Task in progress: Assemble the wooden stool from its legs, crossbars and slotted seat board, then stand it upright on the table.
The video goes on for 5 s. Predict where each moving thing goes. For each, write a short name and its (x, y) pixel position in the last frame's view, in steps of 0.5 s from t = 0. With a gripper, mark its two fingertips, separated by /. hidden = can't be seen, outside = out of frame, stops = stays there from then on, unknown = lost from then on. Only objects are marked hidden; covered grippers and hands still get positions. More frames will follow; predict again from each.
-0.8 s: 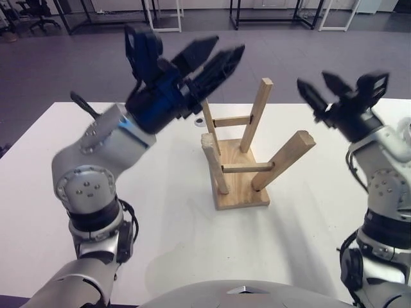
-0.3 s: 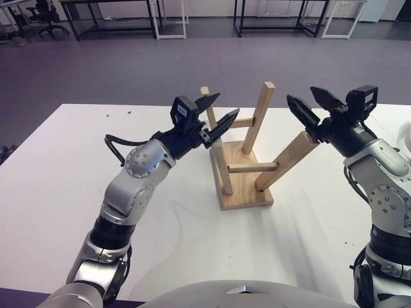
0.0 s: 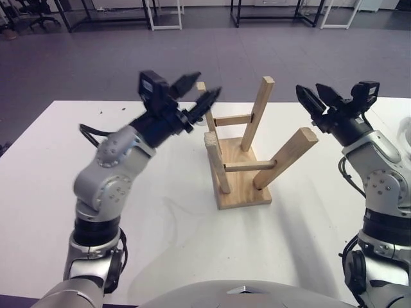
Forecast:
wooden stool: (247, 153) (216, 173) (226, 167) (234, 164) (229, 153) (224, 164) (223, 164) (227, 157) (239, 144) (229, 154) (218, 165)
left gripper: (201, 73)/(222, 88) (131, 174)/(145, 183) (151, 172)/(166, 179) (162, 179)/(177, 185) (159, 177)/(176, 185) (142, 189)/(154, 203) (156, 182)/(164, 196) (175, 164)/(180, 175) (170, 140)/(176, 137) (137, 143)/(149, 139) (104, 147)/(122, 141)
right gripper: (316, 83)/(297, 85) (245, 182)/(238, 203) (267, 175)/(256, 192) (288, 174)/(272, 186) (290, 179)/(274, 190) (298, 182)/(285, 201) (285, 177)/(275, 194) (277, 165)/(271, 175) (307, 138)/(301, 134) (313, 142)/(299, 139) (319, 147)/(296, 143)

